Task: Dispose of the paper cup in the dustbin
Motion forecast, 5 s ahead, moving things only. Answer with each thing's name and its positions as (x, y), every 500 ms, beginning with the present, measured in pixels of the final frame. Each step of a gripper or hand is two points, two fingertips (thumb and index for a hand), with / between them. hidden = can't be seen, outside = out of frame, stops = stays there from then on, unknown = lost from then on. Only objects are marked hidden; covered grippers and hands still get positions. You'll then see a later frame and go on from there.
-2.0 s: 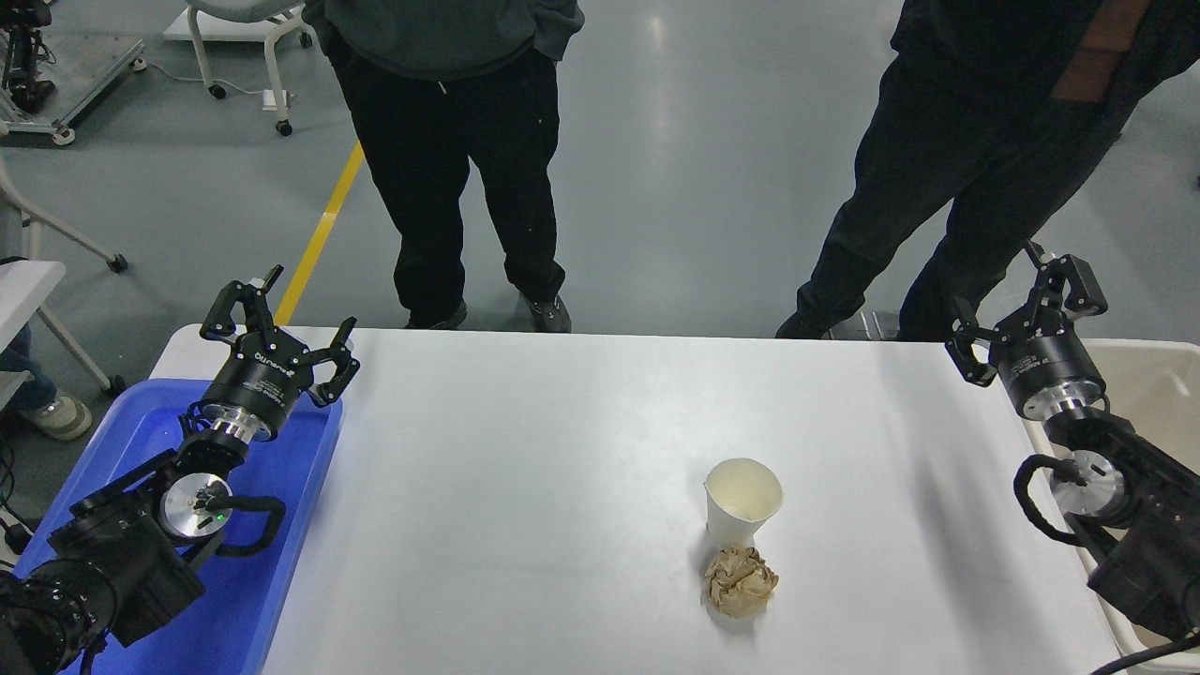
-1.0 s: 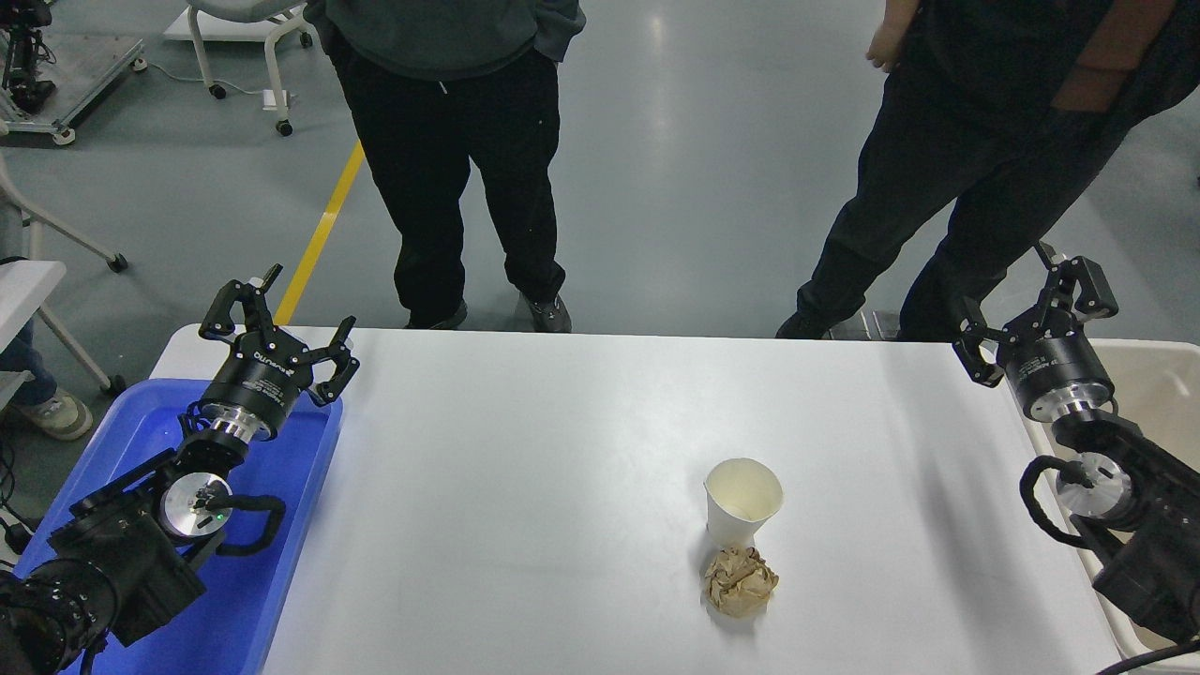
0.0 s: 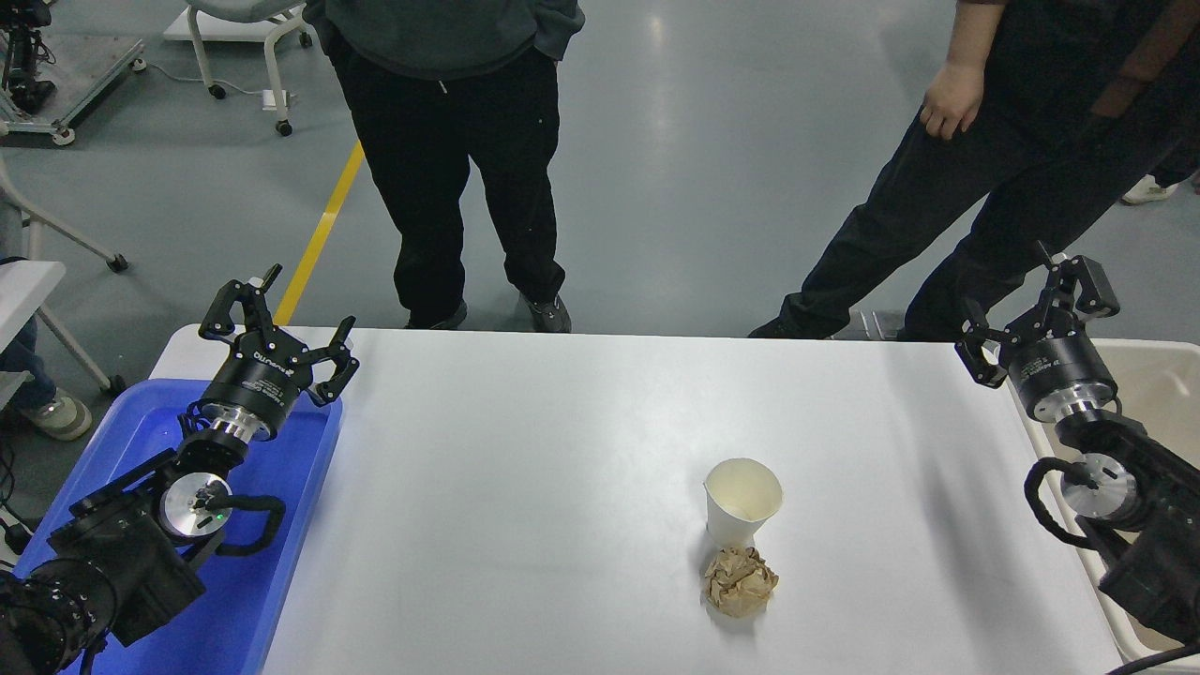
human hand on the left: (969, 124)/(949, 139) (981, 80)/(962, 86) (979, 66)/(964, 77) outside (977, 107)/(958, 111) (971, 137)/(949, 153) stops
robot's right gripper: (1044, 240)/(974, 291) (1030, 239)/(971, 295) (942, 225)/(936, 288) (850, 302)/(895, 331) (814, 395)/(870, 393) (769, 429)/(824, 417) (745, 469)/(797, 451) (741, 487)/(790, 469) (738, 500)/(779, 484) (765, 493)/(765, 493) (767, 487)/(767, 487)

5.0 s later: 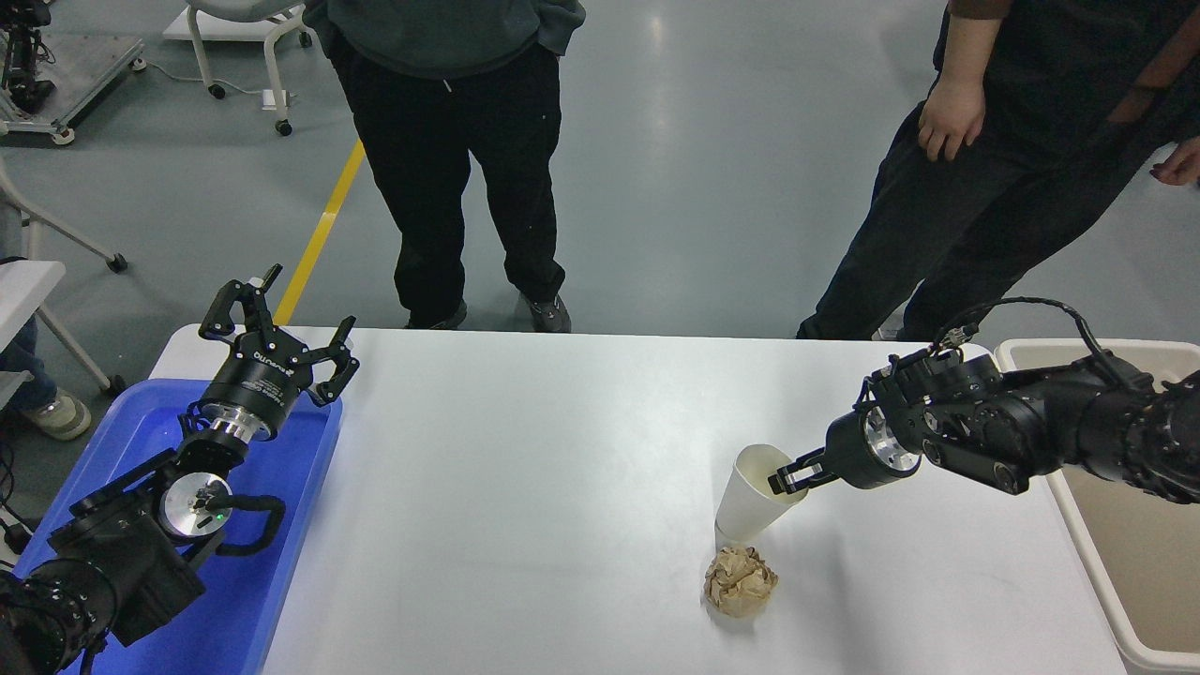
white paper cup: (757, 493) (769, 434) (804, 346) (860, 288) (1014, 263) (1140, 264) hidden hidden (1182, 477) (1170, 491) hidden
robot's right gripper: (767, 488)/(767, 488) (781, 430)/(781, 430) (819, 335)/(819, 335) (866, 292)/(866, 292) (1042, 255)/(1042, 255) outside outside outside outside (1185, 479)/outside (1191, 440)/outside

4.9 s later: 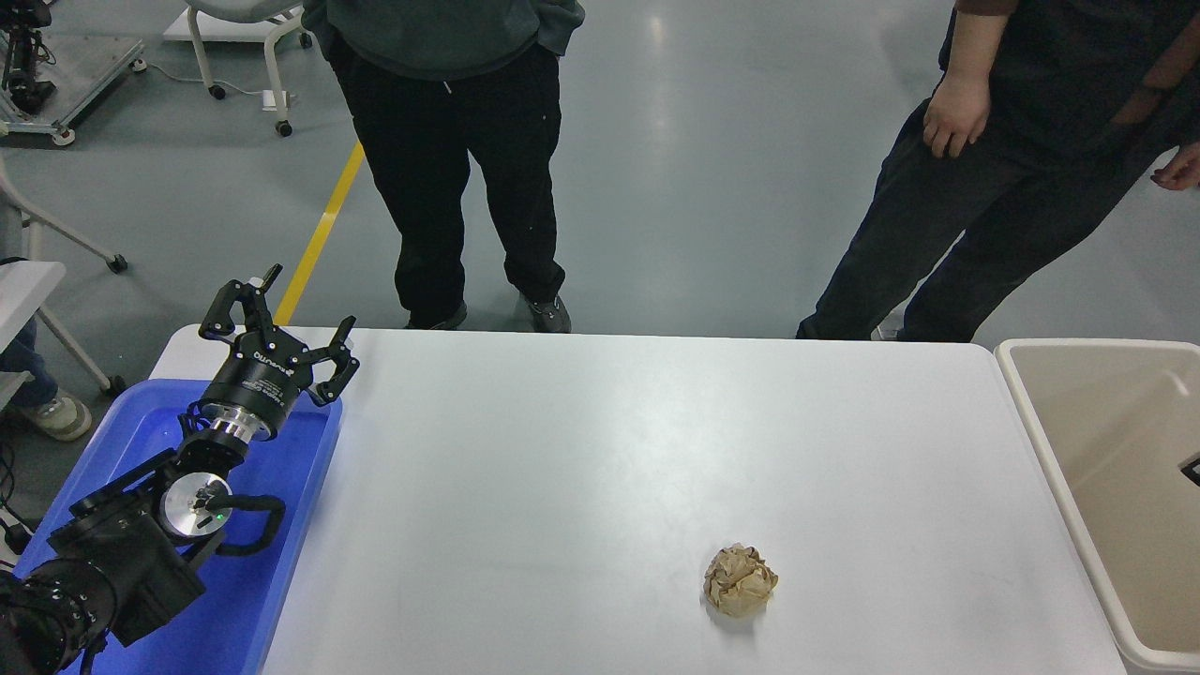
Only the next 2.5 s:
robot's right gripper: (1193, 454)/outside outside (1192, 227)/(1183, 302) (1154, 94)/(1107, 172) (1062, 153)/(1003, 220) (1039, 218)/(964, 270)

